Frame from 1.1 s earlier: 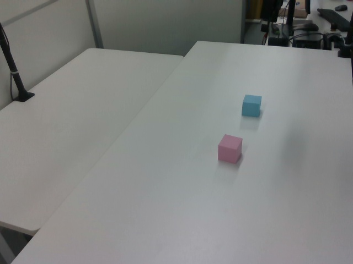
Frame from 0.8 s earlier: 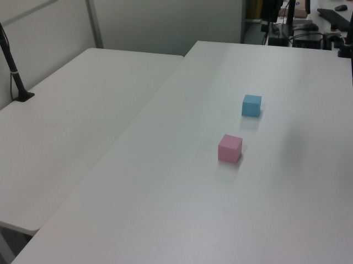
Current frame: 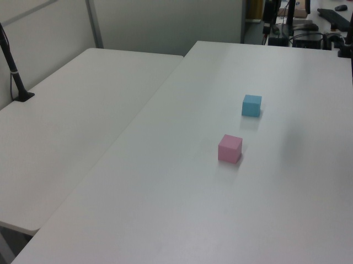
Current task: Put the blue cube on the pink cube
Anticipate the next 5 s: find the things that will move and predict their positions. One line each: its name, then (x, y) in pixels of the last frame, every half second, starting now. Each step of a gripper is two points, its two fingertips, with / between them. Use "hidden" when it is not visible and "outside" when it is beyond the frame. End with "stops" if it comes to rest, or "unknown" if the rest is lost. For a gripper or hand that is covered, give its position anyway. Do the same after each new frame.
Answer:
blue cube: (252, 106) (252, 106) (252, 106) (252, 106) (251, 107) (249, 102) (243, 107) (236, 123) (231, 131) stops
gripper: (272, 24)/(267, 34) (275, 44)/(273, 55) (268, 71)/(264, 83) (262, 83)/(255, 95) (255, 95)/(248, 107) (249, 100)/(245, 107) (246, 93)/(242, 100) (238, 115)/(232, 123) (233, 125)/(226, 135) (231, 114)/(219, 130) (245, 61)/(229, 71)

